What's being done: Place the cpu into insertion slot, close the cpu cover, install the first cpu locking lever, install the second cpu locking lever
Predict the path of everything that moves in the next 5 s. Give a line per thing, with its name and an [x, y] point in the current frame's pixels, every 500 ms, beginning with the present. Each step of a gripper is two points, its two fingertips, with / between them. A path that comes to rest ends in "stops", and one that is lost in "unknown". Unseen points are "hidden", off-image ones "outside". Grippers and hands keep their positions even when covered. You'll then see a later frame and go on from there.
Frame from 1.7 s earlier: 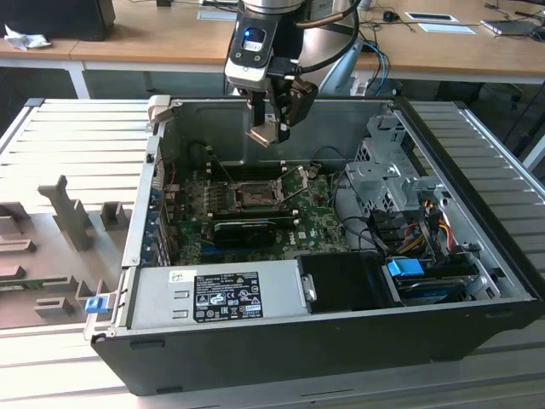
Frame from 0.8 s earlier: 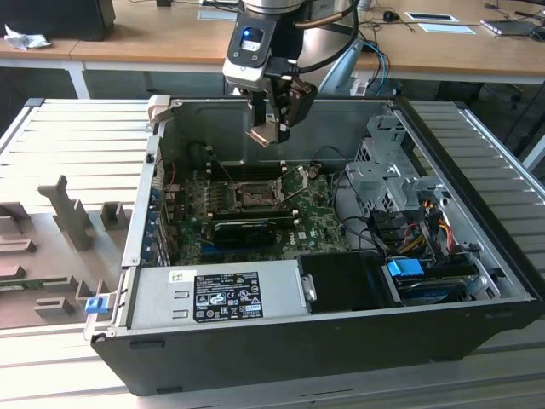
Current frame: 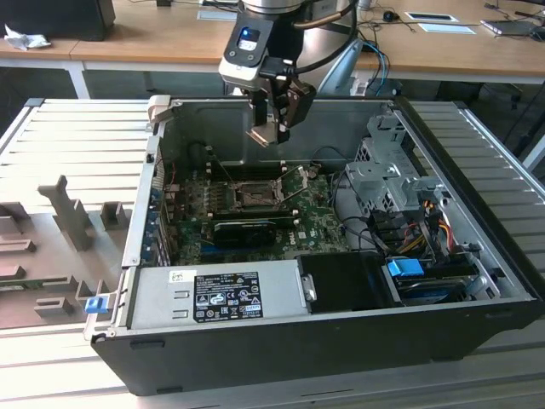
square silver CPU: [268, 133] [268, 133] [268, 134] [268, 135] [268, 136] [267, 137] [267, 139] [267, 140] [267, 140] [268, 142] [268, 145]
gripper: [280, 148]/[261, 133] [280, 148]/[262, 133] [280, 148]/[262, 133] [280, 149]/[263, 133] [280, 151]/[264, 135] [279, 153]/[265, 137] [279, 155]/[265, 138] [278, 156]/[266, 139] stops

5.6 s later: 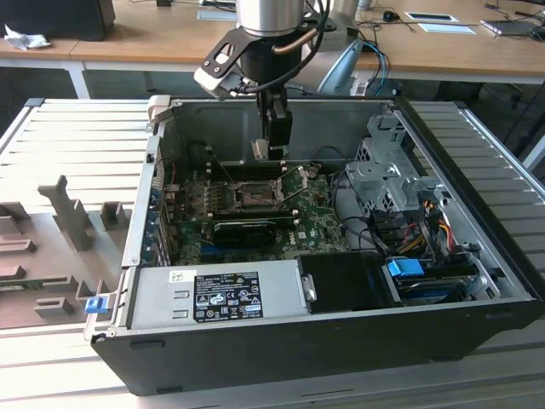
square silver CPU: [268, 149] [267, 154] [267, 160] [266, 165] [265, 172] [264, 175] [262, 178] [259, 182] [258, 185] stops
gripper: [275, 165]/[270, 147] [275, 170]/[270, 151] [274, 174]/[270, 156] [273, 181]/[268, 163] [272, 188]/[268, 169] [269, 192]/[266, 174] [265, 195]/[262, 177] [264, 199]/[261, 181] [262, 201]/[259, 183] stops

